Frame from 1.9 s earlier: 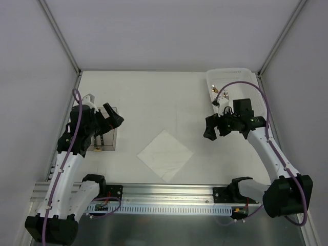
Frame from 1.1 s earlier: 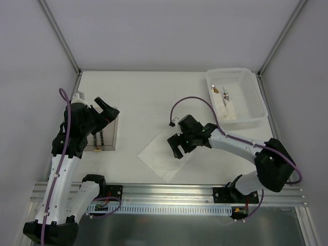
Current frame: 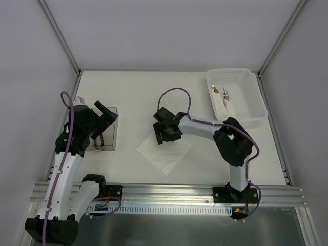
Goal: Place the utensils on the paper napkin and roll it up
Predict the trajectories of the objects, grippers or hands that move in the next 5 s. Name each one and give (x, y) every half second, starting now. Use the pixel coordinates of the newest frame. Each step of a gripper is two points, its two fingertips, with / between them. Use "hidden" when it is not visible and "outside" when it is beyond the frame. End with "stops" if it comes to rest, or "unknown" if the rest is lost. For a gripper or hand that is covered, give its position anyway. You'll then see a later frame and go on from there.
white paper napkin: (164, 149) (164, 143) (164, 138) stops
black-handled fork: (101, 129) (101, 129) (101, 129) (101, 129) (101, 129) (101, 129) (102, 129) (107, 121) (131, 104) (169, 118) (170, 123)
robot's left gripper: (103, 127)/(117, 115) (104, 128)/(117, 115) (103, 128)/(117, 116) (94, 117)/(104, 110) (97, 125)/(102, 123) (100, 133)/(105, 130) (102, 132)/(104, 132) (103, 121)/(104, 120) (135, 103)/(137, 103) (170, 119)/(171, 119) (171, 125)/(173, 125)
robot's right gripper: (161, 143)/(172, 140) (161, 131)/(172, 129) (157, 130)/(170, 127) (165, 109)/(179, 104) (191, 122)/(203, 122) (193, 123)/(204, 124) (195, 121)/(205, 124) (195, 122)/(204, 125) (197, 123)/(207, 126) (205, 120)/(215, 125) (205, 121)/(214, 126)

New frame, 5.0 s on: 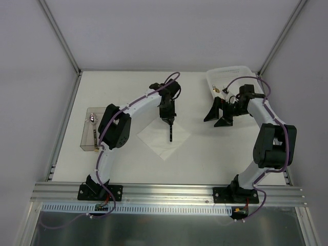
black-handled fork: (171, 122) (168, 127) (167, 128) stops
robot's left gripper: (171, 124)/(173, 124) (167, 129)/(169, 129) (168, 129)/(169, 128) (166, 127)/(168, 127) (166, 128)/(167, 128) (165, 128)/(169, 128) (161, 116)/(174, 114) (105, 116)/(118, 112) (94, 133)/(102, 131) (93, 132)/(97, 131) (95, 130)/(97, 130)
robot's right gripper: (205, 121)/(214, 126) (204, 121)/(214, 126) (205, 121)/(214, 126) (205, 121)/(214, 126) (204, 121)/(214, 127) (204, 122)/(214, 127) (197, 125)/(207, 129) (192, 127)/(203, 128) stops

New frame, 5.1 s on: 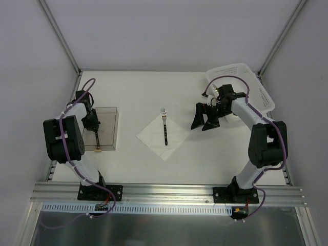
dark-handled spoon: (96, 131) (110, 96) (165, 121) (163, 123) (162, 125) stops
robot's left gripper: (96, 130)/(97, 129) (110, 95)/(112, 95) (164, 119)/(166, 119) (163, 122)/(165, 122) (160, 123)/(162, 123) (160, 126)/(162, 126) (161, 126)/(162, 126) (160, 126)/(163, 126) (159, 125)/(163, 125) (154, 129)/(154, 129) (158, 135)/(158, 134)
robot's right gripper: (192, 128)/(202, 130) (192, 128)/(202, 130) (195, 126)/(205, 128) (195, 126)/(206, 128) (195, 126)/(206, 128) (195, 126)/(206, 128) (195, 126)/(206, 128) (195, 126)/(206, 129) (195, 126)/(206, 129) (181, 128)/(186, 128) (175, 133)/(177, 133)

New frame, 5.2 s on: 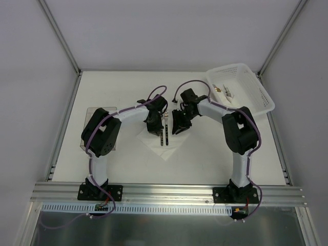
robot's left gripper: (159, 135)/(159, 135) (160, 135)/(161, 135) (160, 135)/(161, 135) (160, 135)/(161, 135) (160, 135)/(162, 134) (160, 135)/(163, 134) (156, 135)/(163, 133) (157, 122)/(161, 123) (173, 153)/(174, 156) (171, 158)/(171, 161) (167, 158)/(167, 161)
robot's right gripper: (173, 133)/(176, 133) (171, 135)/(174, 135) (172, 135)/(173, 135) (171, 134)/(173, 134) (170, 135)/(173, 134) (170, 135)/(173, 134) (169, 135)/(172, 135) (172, 124)/(175, 125) (195, 115)/(204, 120) (203, 121)/(213, 122) (204, 124)/(215, 122)

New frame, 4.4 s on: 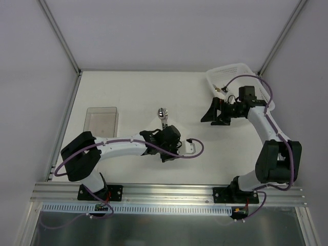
robot's left gripper: (173, 157)/(174, 160) (167, 159)/(168, 162) (169, 158)/(169, 160) (170, 160)/(170, 160) (171, 154)/(172, 158) (173, 154)/(174, 157) (173, 157)/(173, 158) (174, 159)/(174, 159) (171, 149)/(172, 149) (173, 139)/(173, 140) (170, 134)/(170, 134)
robot's right gripper: (201, 120)/(211, 123) (204, 123)/(215, 121) (203, 125)/(213, 123) (203, 128)/(212, 126) (202, 129)/(211, 128) (202, 130)/(210, 129) (202, 130)/(210, 129) (202, 129)/(210, 128) (201, 131)/(209, 131) (197, 136)/(203, 137) (189, 139)/(192, 140)

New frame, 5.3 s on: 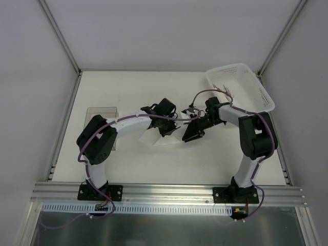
robot's left gripper: (171, 134)/(171, 134) (170, 132)/(171, 133) (169, 130)/(171, 134) (167, 119)/(170, 123) (170, 138)/(170, 138) (170, 135)/(171, 135) (168, 133)/(169, 133) (168, 131)/(169, 131) (168, 130)/(169, 131) (152, 132)/(158, 131) (155, 141)/(158, 140)
robot's right gripper: (183, 139)/(185, 141) (176, 141)/(178, 142) (175, 140)/(177, 141) (175, 140)/(176, 142) (175, 139)/(176, 141) (175, 140)/(176, 140) (175, 140)/(176, 140) (170, 136)/(171, 137) (169, 140)/(170, 140) stops

